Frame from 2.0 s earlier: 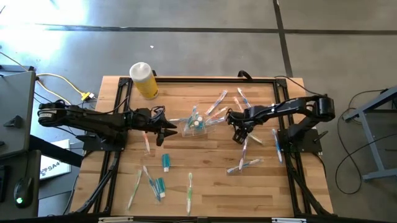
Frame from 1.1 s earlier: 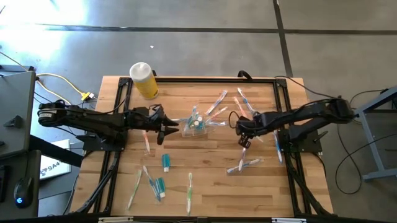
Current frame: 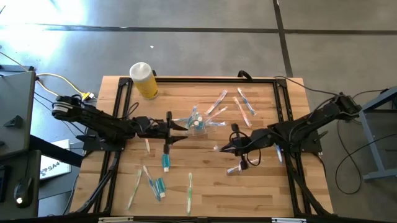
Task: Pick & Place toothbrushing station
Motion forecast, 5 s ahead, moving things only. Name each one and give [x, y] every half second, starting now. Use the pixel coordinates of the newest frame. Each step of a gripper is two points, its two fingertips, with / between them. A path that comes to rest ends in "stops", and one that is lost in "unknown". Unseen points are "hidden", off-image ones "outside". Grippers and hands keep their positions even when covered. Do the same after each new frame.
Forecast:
wrapped pale green toothbrush: [218, 148] [214, 145] [211, 142] [211, 142] [211, 143] [211, 144] [201, 141] [187, 133] [184, 124] stops
robot's left gripper: [189, 131]/[189, 138] [207, 139]/[204, 153] [215, 138]/[213, 152] [215, 137]/[214, 148] [214, 144]/[214, 145] [214, 144]/[214, 145] [207, 145]/[207, 145] [186, 129]/[186, 130] [186, 122]/[186, 122] stops
robot's right gripper: [219, 151]/[219, 151] [213, 146]/[213, 146] [213, 145]/[213, 145] [214, 145]/[214, 145] [214, 146]/[214, 145] [216, 148]/[215, 144] [217, 153]/[215, 140] [218, 156]/[215, 143] stops

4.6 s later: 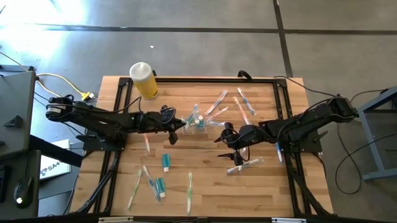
wrapped pale green toothbrush: [184, 123] [186, 122] [188, 122] [190, 123] stops
robot's left gripper: [186, 122]/[186, 123] [188, 121]/[188, 123] [187, 120]/[188, 122] [186, 117]/[188, 125] [183, 124]/[184, 134] [170, 147]/[169, 157] [168, 147]/[167, 157] [167, 142]/[169, 155] [161, 151]/[169, 158] [157, 159]/[169, 163] [158, 157]/[170, 161]

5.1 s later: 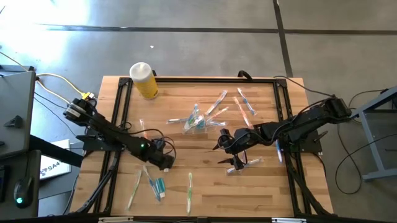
teal toothpaste tube: [166, 162] hidden hidden [179, 149] [198, 140] [207, 149] [213, 156] [213, 166] [209, 180] [205, 183] [206, 181]
robot's left gripper: [157, 156]/[169, 161] [158, 156]/[165, 160] [159, 156]/[163, 158] [178, 144]/[181, 148] [201, 136]/[202, 141] [212, 145]/[212, 151] [217, 152]/[216, 159] [217, 164]/[216, 171] [214, 177]/[211, 183] [212, 180]/[208, 184] [212, 180]/[207, 184]
robot's right gripper: [217, 163]/[213, 150] [218, 163]/[213, 150] [218, 163]/[213, 150] [219, 167]/[213, 155] [211, 160]/[207, 148] [206, 157]/[203, 143] [208, 164]/[204, 149] [212, 171]/[207, 155] [222, 180]/[215, 164] [220, 180]/[212, 164] [222, 177]/[210, 165]

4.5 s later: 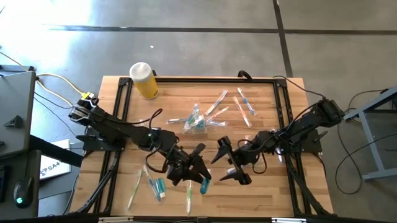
teal toothpaste tube: [205, 183] [206, 181] [207, 179] [207, 178] [211, 175] stops
robot's left gripper: [212, 180]/[208, 184] [212, 180]/[207, 184] [216, 177]/[212, 180] [216, 173]/[212, 176] [219, 171]/[214, 174] [220, 172]/[215, 175] [221, 171]/[216, 174] [218, 173]/[213, 176] stops
robot's right gripper: [220, 180]/[212, 164] [222, 177]/[210, 165] [225, 180]/[212, 169] [225, 180]/[212, 170] [222, 180]/[209, 170] [224, 182]/[210, 173] [226, 187]/[212, 178] [223, 183]/[210, 173] [222, 182]/[209, 172] [220, 181]/[212, 175] [218, 180]/[212, 175]

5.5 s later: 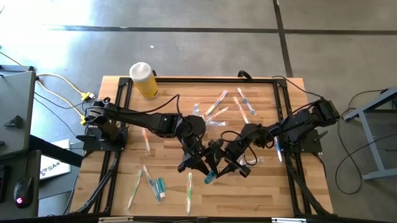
teal toothpaste tube: [212, 175] [212, 175] [214, 157] [215, 140] [213, 129] [207, 126] [205, 125] [203, 125] [202, 126] hidden hidden
robot's left gripper: [217, 176]/[213, 178] [218, 176]/[213, 178] [223, 171]/[211, 179] [209, 129]/[205, 144] [186, 129]/[184, 142] [179, 131]/[178, 143] stops
robot's right gripper: [217, 178]/[212, 175] [217, 179]/[213, 176] [218, 181]/[214, 178] [219, 150]/[219, 146] [220, 128]/[220, 124] [215, 123]/[213, 121] [214, 120]/[211, 118] [212, 119]/[210, 117] [212, 117]/[209, 117] [212, 120]/[208, 120] [210, 122]/[205, 121]

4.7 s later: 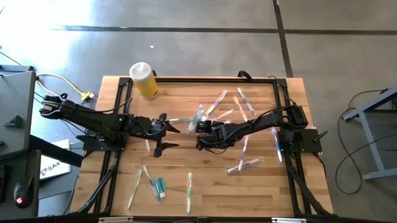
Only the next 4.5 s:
robot's left gripper: [181, 133]/[180, 145] [180, 133]/[179, 145] [180, 133]/[179, 145] [180, 133]/[179, 145] [179, 134]/[178, 146] [179, 135]/[177, 147] [178, 135]/[176, 147] [178, 136]/[177, 147] [180, 137]/[178, 149] [182, 141]/[180, 153]
robot's right gripper: [212, 121]/[208, 120] [210, 123]/[205, 122] [210, 122]/[205, 120] [211, 121]/[206, 120] [210, 126]/[206, 124] [216, 117]/[215, 113] [243, 93]/[249, 87] [257, 105]/[263, 101] [255, 108]/[261, 106] [242, 106]/[247, 104]

